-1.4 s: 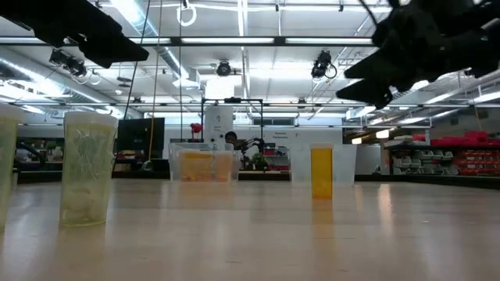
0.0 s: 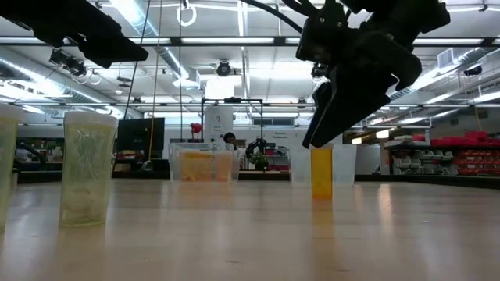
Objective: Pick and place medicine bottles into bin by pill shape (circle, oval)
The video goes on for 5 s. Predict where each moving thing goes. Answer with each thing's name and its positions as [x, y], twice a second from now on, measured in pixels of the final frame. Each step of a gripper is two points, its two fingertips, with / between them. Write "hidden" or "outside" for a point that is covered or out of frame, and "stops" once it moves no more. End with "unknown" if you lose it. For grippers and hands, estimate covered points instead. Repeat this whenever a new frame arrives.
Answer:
orange pill bottle: [322, 171] [322, 167] [323, 163] [320, 150] [305, 103] [304, 115] [295, 104] [304, 144] [307, 158] [308, 162] [313, 165]
robot's right gripper: [313, 145]/[306, 148] [318, 150]/[312, 151] [319, 151]/[315, 152] [319, 129]/[315, 131] [303, 89]/[305, 92] [301, 103]/[306, 104] [291, 94]/[297, 96] [299, 139]/[305, 139] [301, 150]/[307, 150] [300, 151]/[307, 150] [310, 159]/[318, 158]

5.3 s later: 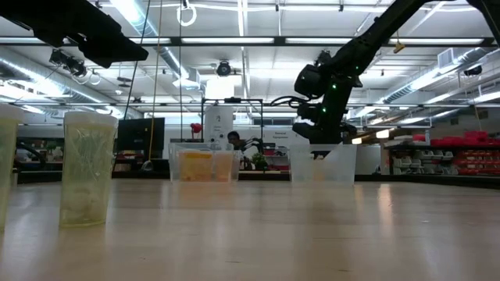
robot's right gripper: [313, 159]/[321, 159] [313, 160]/[322, 159] [308, 154]/[320, 154] [280, 124]/[291, 125] [247, 98]/[254, 102] [221, 34]/[224, 47] [211, 6]/[212, 33] [128, 55]/[143, 73] [99, 96]/[118, 108] [72, 69]/[98, 93] [56, 53]/[90, 84]

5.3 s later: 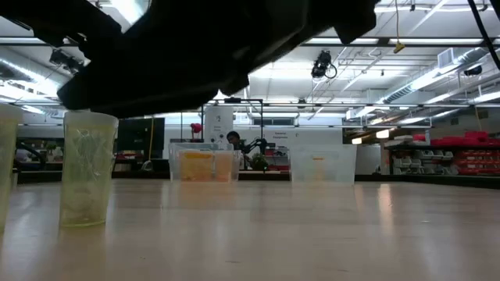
pale yellow pill bottle: [87, 169] [87, 169] [109, 148] [131, 127] [162, 101] [231, 55] [262, 80] [292, 105] [317, 127] [319, 136] [321, 146]
robot's right gripper: [73, 94]/[102, 113] [64, 153]/[96, 158] [56, 126]/[85, 138] [69, 131]/[86, 138] [149, 63]/[153, 73] [221, 37]/[221, 43] [261, 47]/[262, 50] [292, 86]/[293, 87] [311, 127]/[314, 128] [314, 140]/[317, 140] [316, 144]/[319, 145]

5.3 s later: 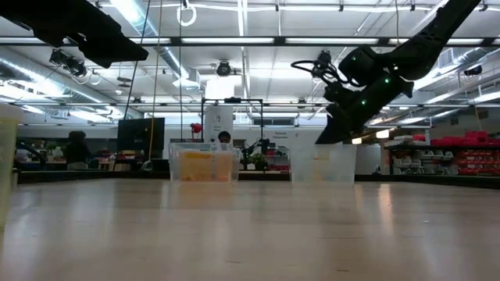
pale yellow pill bottle: [323, 151] [312, 148] [301, 145] [294, 145] [297, 153] [301, 162] [303, 166] stops
robot's right gripper: [315, 145]/[319, 146] [313, 140]/[317, 142] [298, 115]/[302, 117] [284, 136]/[289, 136] [290, 142]/[295, 142] [295, 153]/[300, 153] [294, 154]/[299, 155] [296, 156]/[301, 157] [295, 156]/[302, 157] [290, 149]/[297, 150] [274, 138]/[280, 139]

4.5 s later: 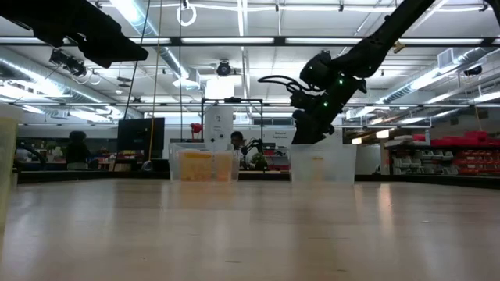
robot's left gripper: [147, 56]/[121, 32] [147, 56]/[121, 32] [147, 56]/[121, 32] [147, 56]/[121, 32] [147, 56]/[121, 32] [148, 54]/[123, 27] [147, 55]/[127, 18] [140, 59]/[109, 19] [70, 78]/outside outside outside
robot's right gripper: [290, 149]/[297, 150] [274, 138]/[280, 139] [259, 129]/[262, 132] [236, 74]/[235, 83] [227, 14]/[223, 33] outside outside outside/[245, 21] [252, 4]/[252, 32] [256, 14]/[253, 37] [254, 29]/[253, 48]

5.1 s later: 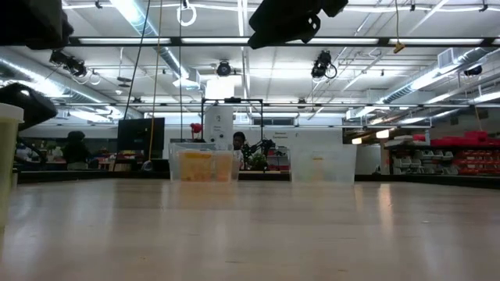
pale yellow pill bottle: [2, 166] [2, 166] [4, 166] [81, 164] [204, 156] [222, 165] [233, 170] stops
robot's left gripper: outside [8, 200]/outside [11, 206]/outside [89, 197]/[67, 204] [217, 175]/[217, 178] [237, 176]/[239, 178] [233, 190]/[234, 192] [229, 191]/[230, 197] [214, 147]/[212, 146] [151, 107]/[141, 108] [131, 99]/[123, 101]
robot's right gripper: [254, 29]/[253, 48] [254, 30]/[253, 49] [255, 30]/[254, 49] [258, 33]/[256, 52] [320, 91]/[311, 99] [350, 109]/[339, 111] [349, 105]/[337, 108] [347, 104]/[335, 107] [341, 100]/[330, 104] [320, 83]/[310, 91] [266, 64]/[265, 78]

